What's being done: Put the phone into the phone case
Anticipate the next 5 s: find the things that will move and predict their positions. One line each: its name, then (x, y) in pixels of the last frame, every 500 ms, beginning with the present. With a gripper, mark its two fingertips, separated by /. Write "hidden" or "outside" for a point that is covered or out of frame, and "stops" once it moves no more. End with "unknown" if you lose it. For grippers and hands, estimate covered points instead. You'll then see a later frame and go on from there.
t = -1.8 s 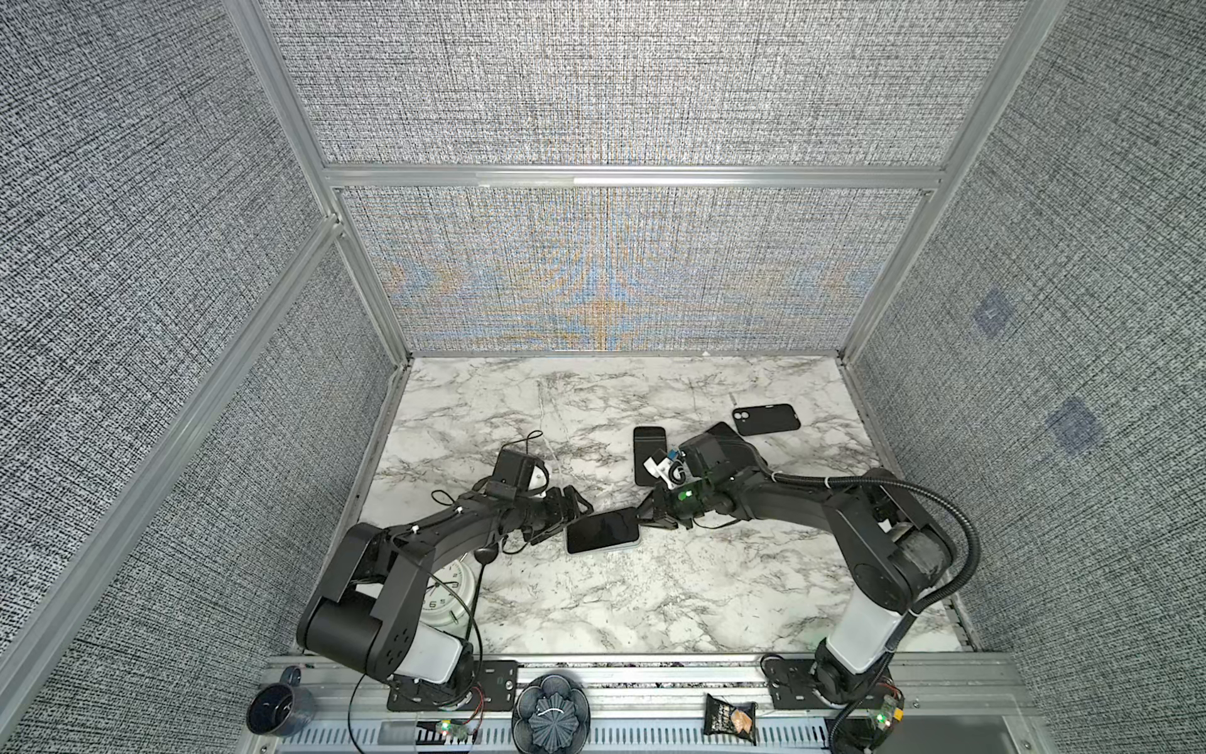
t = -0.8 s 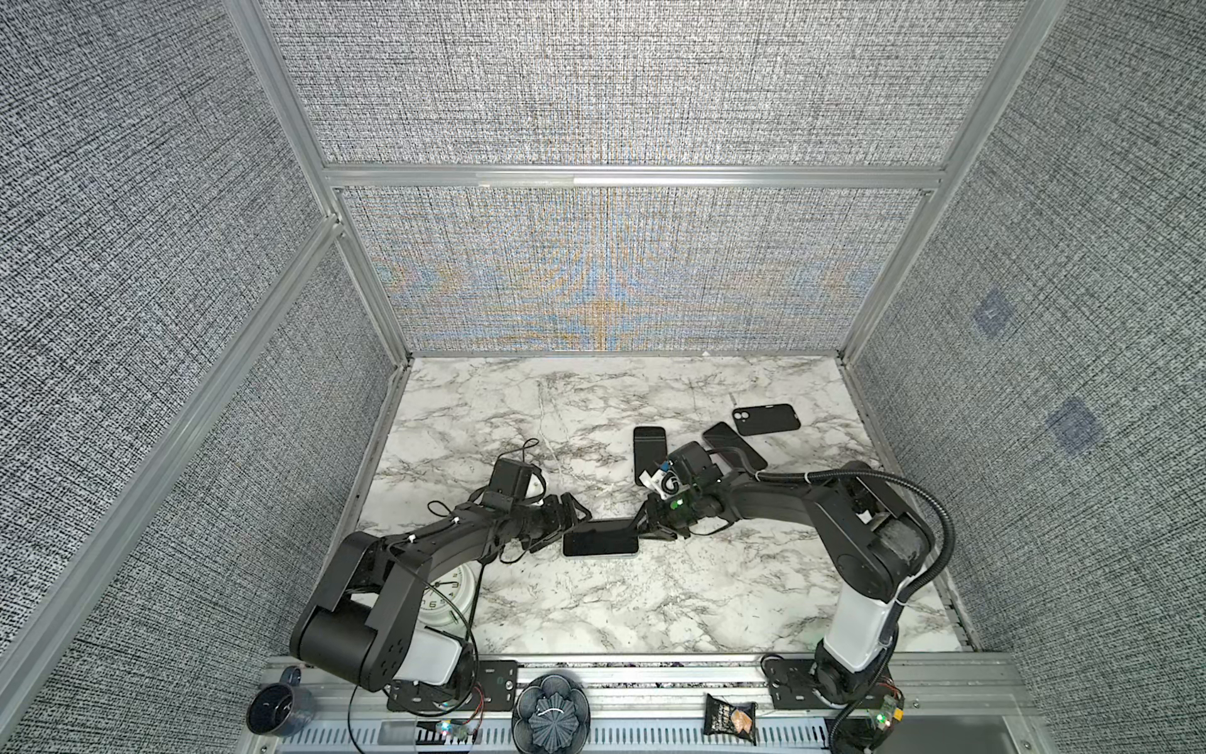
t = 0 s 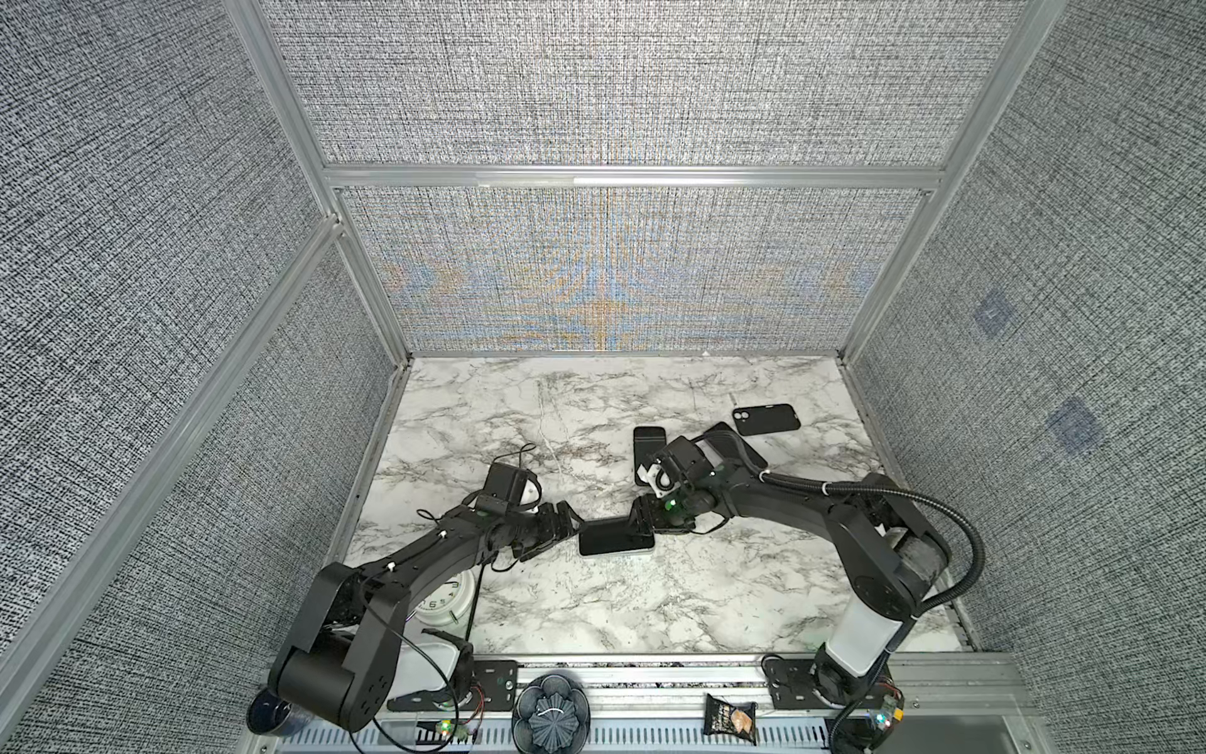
robot's left gripper: (554, 543)/(585, 527) (564, 551)/(594, 536) (571, 553)/(595, 542) (575, 549)/(597, 538) (576, 549)/(597, 538) (577, 550)/(597, 539) (578, 550)/(597, 540) (578, 549)/(597, 539) (559, 550)/(588, 538) (579, 561)/(606, 551) (591, 551)/(617, 541)
robot's right gripper: (626, 530)/(650, 530) (635, 534)/(660, 529) (642, 546)/(660, 543) (643, 544)/(655, 542) (644, 543)/(652, 543) (647, 544)/(651, 544) (648, 546)/(651, 546) (649, 546)/(652, 545) (645, 534)/(655, 533) (636, 508)/(651, 504) (628, 514)/(644, 509)

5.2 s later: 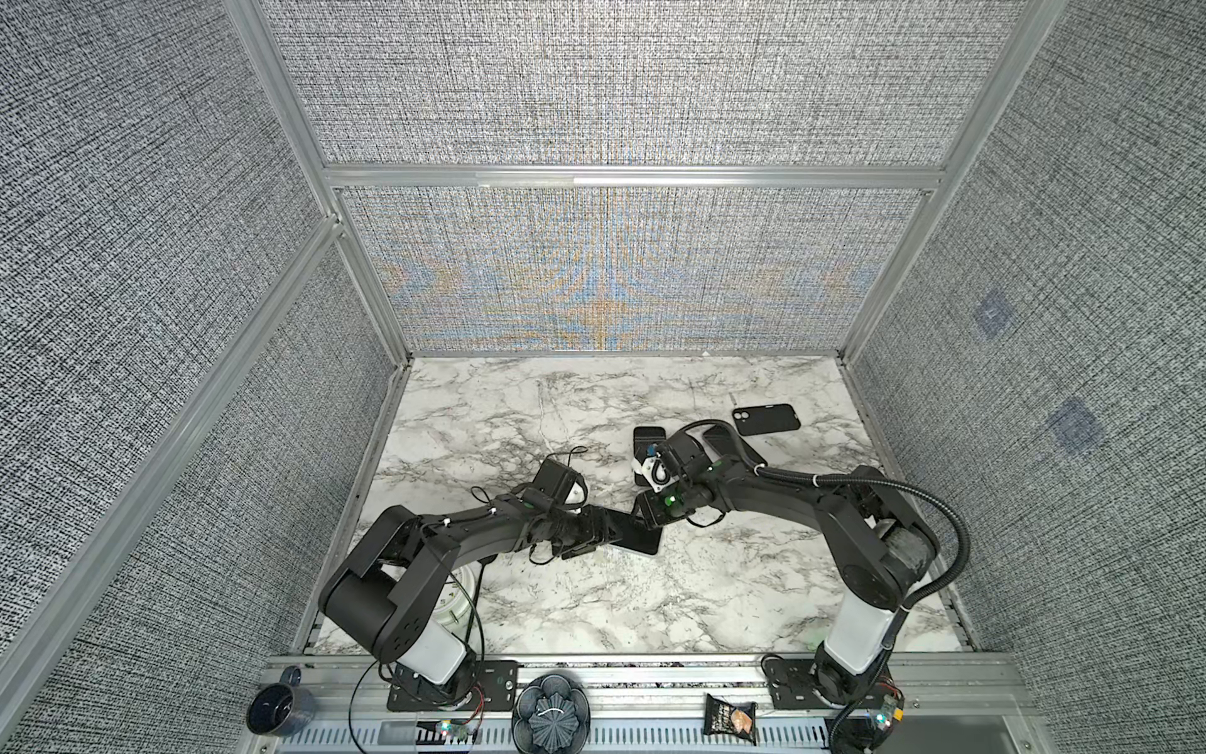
robot's right gripper: (631, 520)/(647, 515) (637, 536)/(652, 532) (641, 539)/(657, 536) (655, 558)/(671, 549) (658, 575)/(675, 561) (650, 564)/(666, 552) (652, 556)/(667, 548) (652, 544)/(665, 543) (649, 544)/(659, 544) stops

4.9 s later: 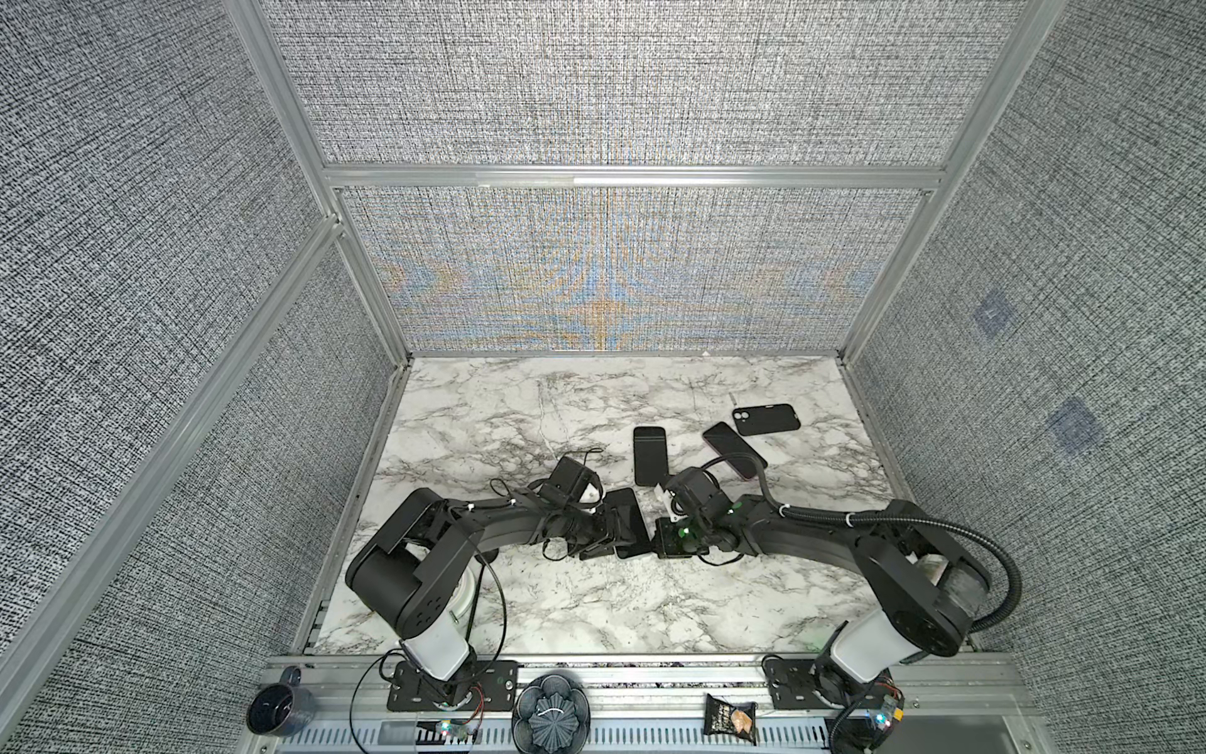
black phone in light-edged case: (627, 522) (627, 522) (627, 522) (627, 522) (626, 522) (626, 522) (624, 522) (622, 522) (620, 521) (616, 508) (612, 493)
robot's left gripper: (613, 552)/(633, 542) (604, 553)/(626, 543) (601, 553)/(624, 542) (601, 553)/(624, 541) (585, 549)/(609, 538) (559, 539)/(591, 527) (533, 547)/(574, 530) stops
robot's right gripper: (649, 550)/(652, 550) (651, 542)/(660, 541) (650, 543)/(658, 542) (650, 545)/(655, 545) (644, 538)/(656, 535) (631, 541)/(654, 532) (615, 549)/(652, 533) (614, 553)/(658, 535) (614, 553)/(651, 537) (616, 550)/(649, 539) (598, 520)/(631, 511)

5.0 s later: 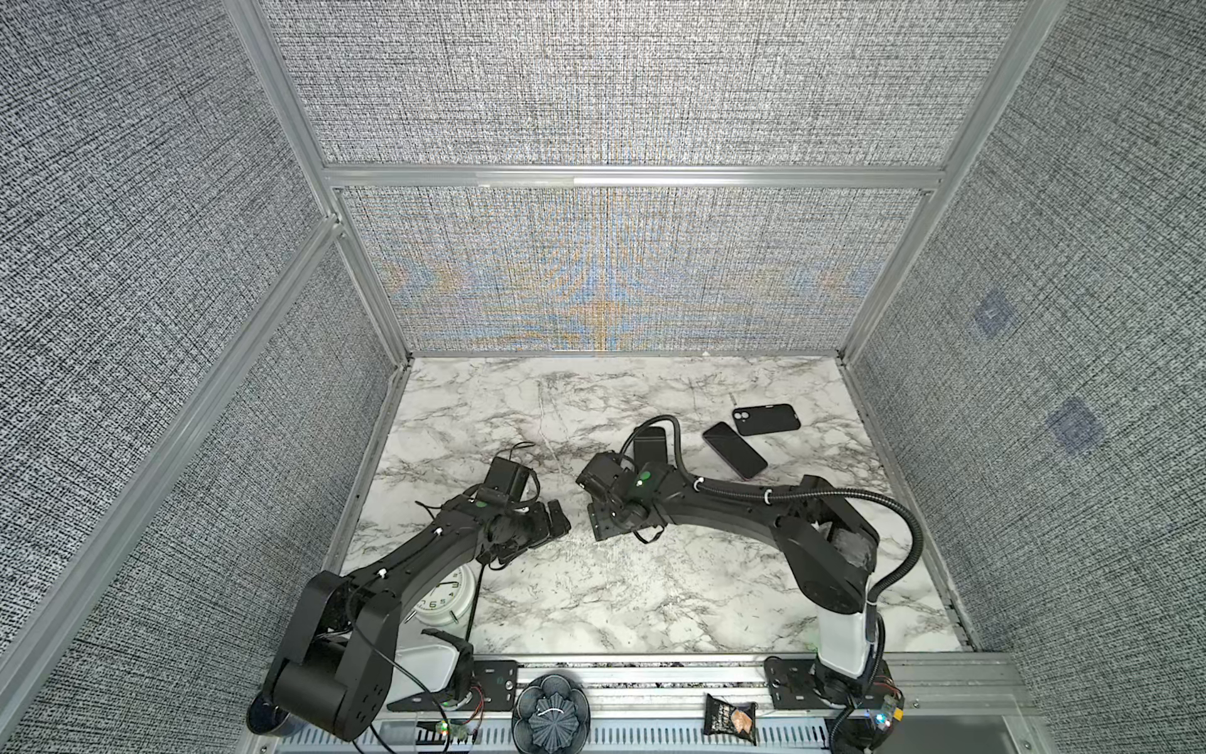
black phone in light-edged case: (612, 494) (609, 480) (606, 467) (603, 456) stops
robot's right gripper: (599, 523)/(633, 513) (590, 495)/(622, 488) (588, 484)/(621, 482) (590, 479)/(622, 478) (591, 478)/(623, 476) (589, 478)/(624, 475) (590, 474)/(628, 470) (590, 478)/(624, 472) (582, 502)/(615, 493) stops

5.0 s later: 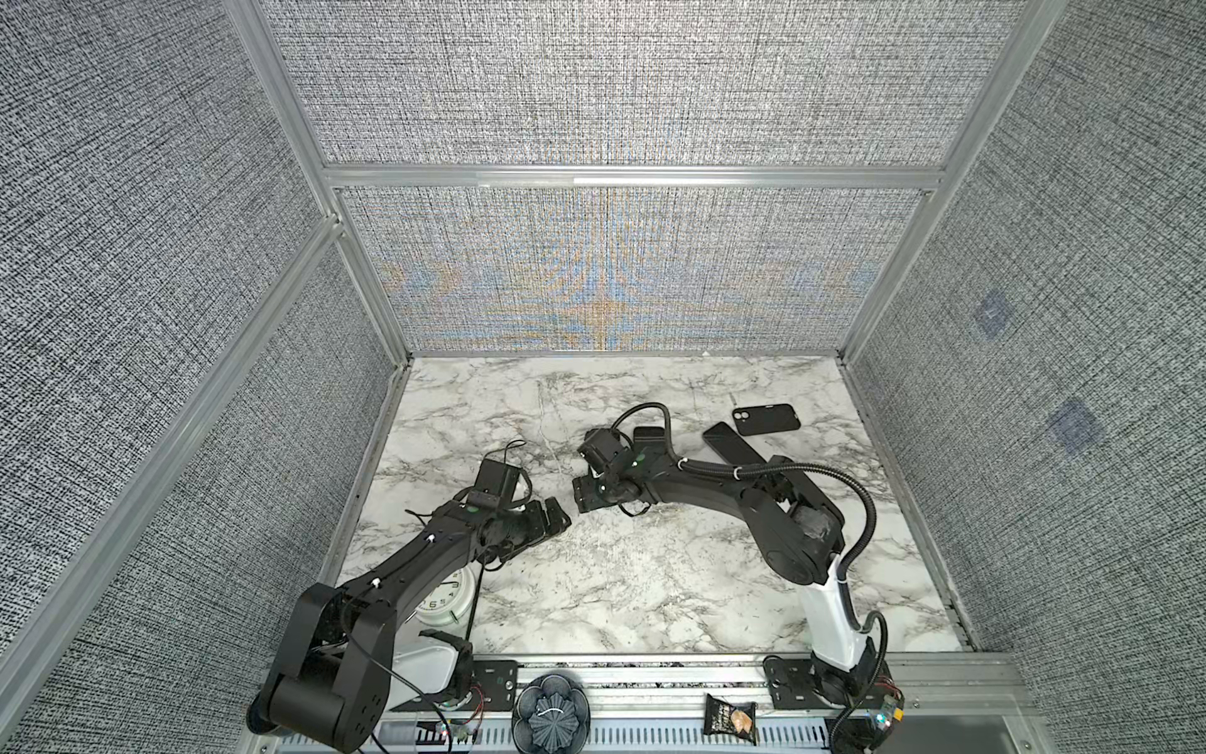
bare black phone: (735, 449) (735, 449) (735, 449) (735, 449) (735, 449) (735, 449) (733, 450) (730, 451) (724, 456) (729, 489) (736, 529)
robot's left gripper: (530, 542)/(569, 523) (531, 543)/(569, 523) (535, 543)/(572, 523) (547, 529)/(583, 511) (554, 521)/(590, 504) stops
robot's right gripper: (577, 497)/(608, 490) (575, 497)/(606, 490) (588, 487)/(621, 477) (688, 457)/(725, 450) (719, 454)/(759, 447) (716, 456)/(756, 447) (714, 455)/(752, 446) (714, 456)/(747, 449) (709, 463)/(740, 458) (708, 487)/(740, 485) (718, 533)/(754, 533)

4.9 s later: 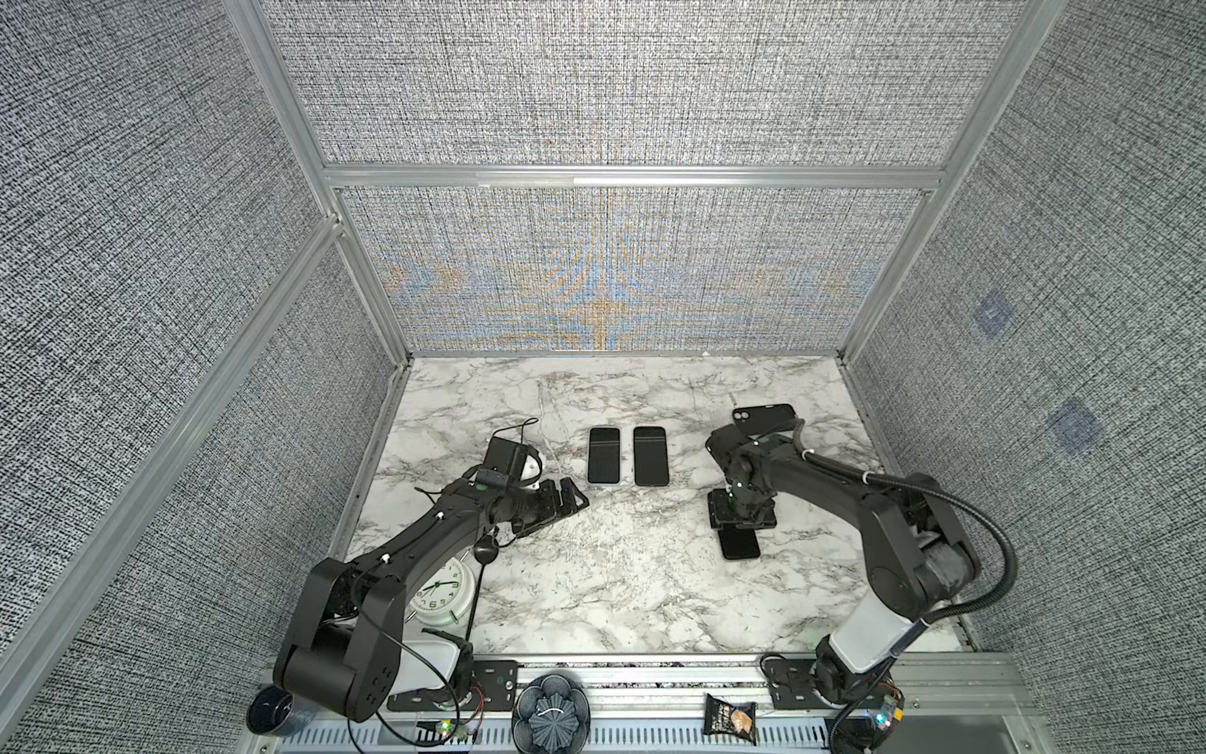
bare black phone: (735, 524) (738, 557) stops
black case with camera cutout: (765, 418) (765, 418) (765, 418) (765, 418) (767, 420) (764, 431) (759, 445) (744, 471) stops
robot's left gripper: (551, 520)/(587, 503) (551, 518)/(587, 501) (552, 515)/(589, 498) (565, 496)/(601, 480) (576, 489)/(612, 474) (578, 491)/(614, 476) (577, 497)/(612, 482) (574, 506)/(609, 491) (577, 510)/(612, 495) (587, 516)/(621, 502) (588, 518)/(622, 505)
robot's right gripper: (718, 527)/(753, 526) (721, 562)/(757, 563) (717, 565)/(760, 566) (719, 475)/(762, 479) (749, 408)/(779, 421) (746, 416)/(773, 431) (735, 434)/(763, 451) (703, 460)/(734, 475) (697, 436)/(725, 439) (728, 449)/(747, 442) (732, 458)/(745, 453)

